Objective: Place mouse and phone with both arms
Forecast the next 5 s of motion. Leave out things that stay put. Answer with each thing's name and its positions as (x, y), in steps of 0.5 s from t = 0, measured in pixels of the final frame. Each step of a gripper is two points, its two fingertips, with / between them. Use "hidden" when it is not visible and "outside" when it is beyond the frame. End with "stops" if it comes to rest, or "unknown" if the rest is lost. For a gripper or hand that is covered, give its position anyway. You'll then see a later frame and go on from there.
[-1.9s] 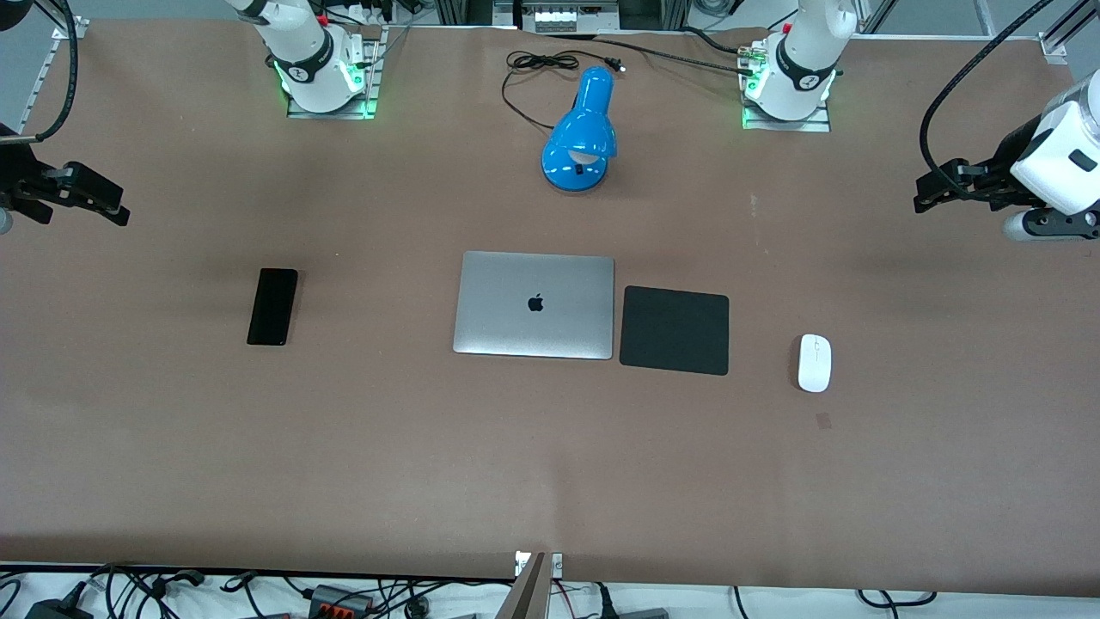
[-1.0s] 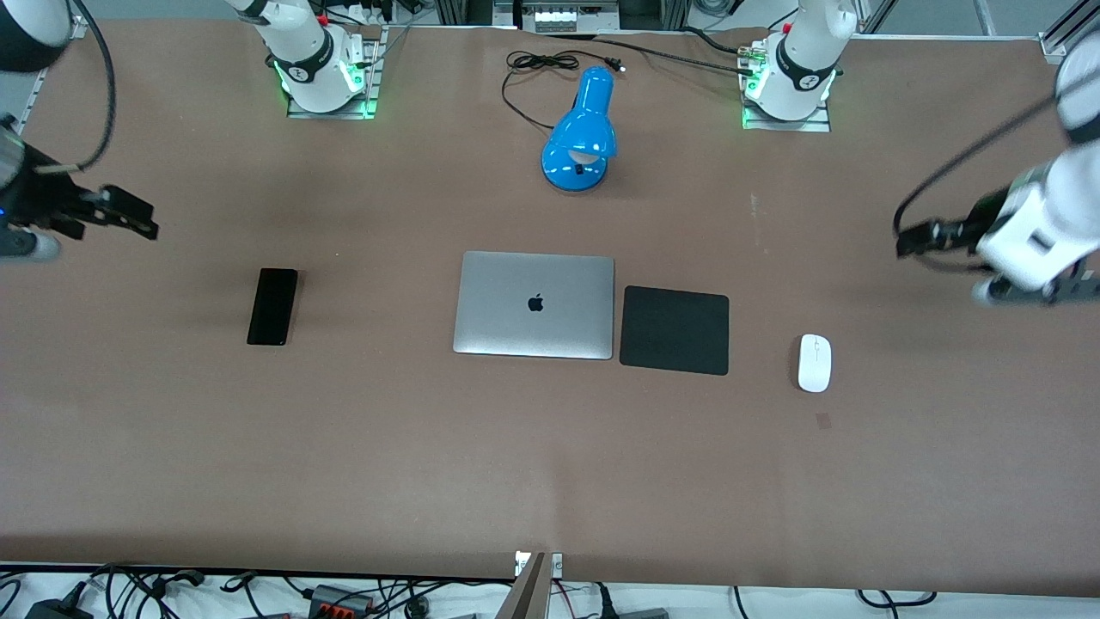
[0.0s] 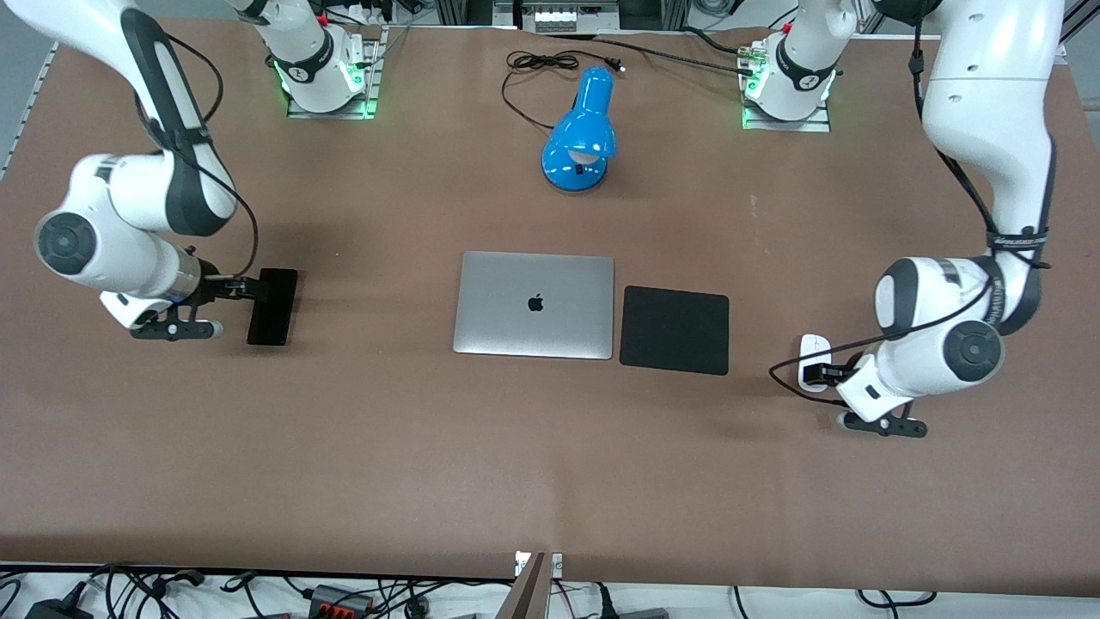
black phone: (273, 306) (273, 306) (273, 306) (273, 306) (283, 305) (298, 303) (315, 301) (369, 298) (406, 300) (418, 304) (421, 304)
white mouse: (815, 363) (815, 363) (815, 363) (815, 363) (815, 363) (815, 363) (814, 363) (775, 356) (707, 340) (682, 332) (682, 332)
robot's left gripper: (808, 380)/(855, 386) (800, 372)/(846, 381) (794, 363)/(839, 372) (792, 358)/(836, 367) (792, 357)/(833, 365) (794, 358)/(829, 365) (796, 359)/(825, 364) (755, 355)/(785, 359) (690, 335)/(719, 340) (667, 328)/(695, 333) (656, 325)/(696, 331)
robot's right gripper: (215, 296)/(262, 296) (240, 296)/(283, 300) (246, 297)/(288, 302) (248, 298)/(290, 303) (251, 299)/(286, 303) (263, 299)/(298, 301) (299, 293)/(335, 296) (354, 289)/(390, 294) (389, 292)/(423, 298) (399, 295)/(433, 304) (409, 293)/(443, 300)

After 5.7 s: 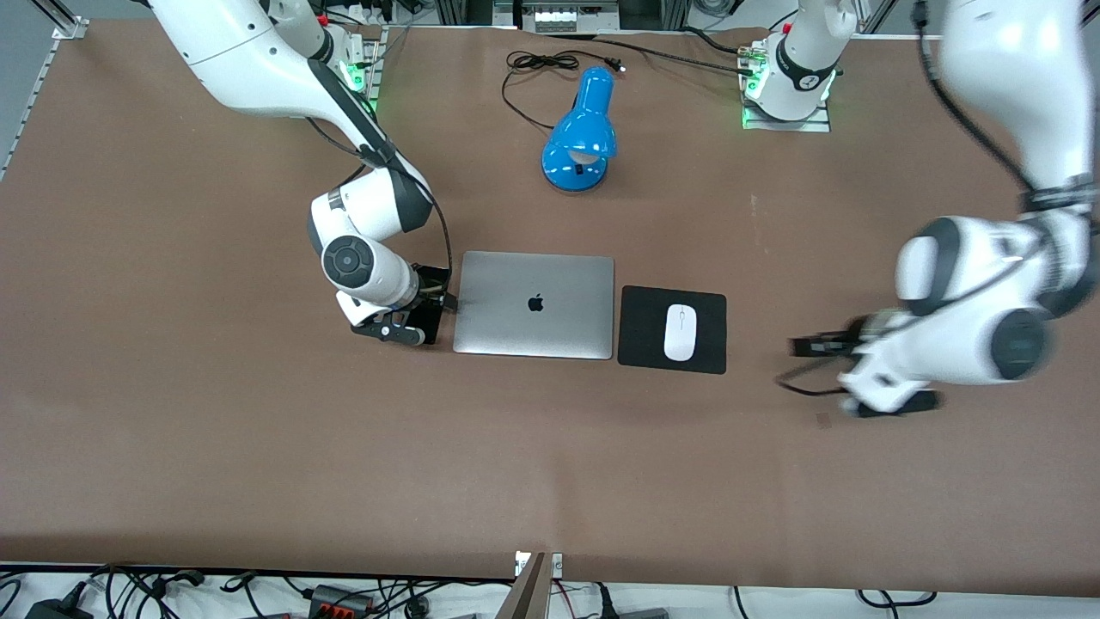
robot's left gripper: (793, 344)/(844, 338) (921, 324)/(974, 310) (960, 267)/(1022, 254) (941, 232)/(1006, 221) (932, 227)/(999, 217) (928, 234)/(993, 225) (936, 230)/(1003, 226) (923, 223)/(988, 222) stops
robot's right gripper: (402, 296)/(442, 304) (373, 303)/(420, 312) (295, 320)/(353, 326) (198, 320)/(263, 324) (53, 306)/(125, 309) (37, 282)/(109, 285) (60, 241)/(128, 243) (61, 231)/(130, 232) stops

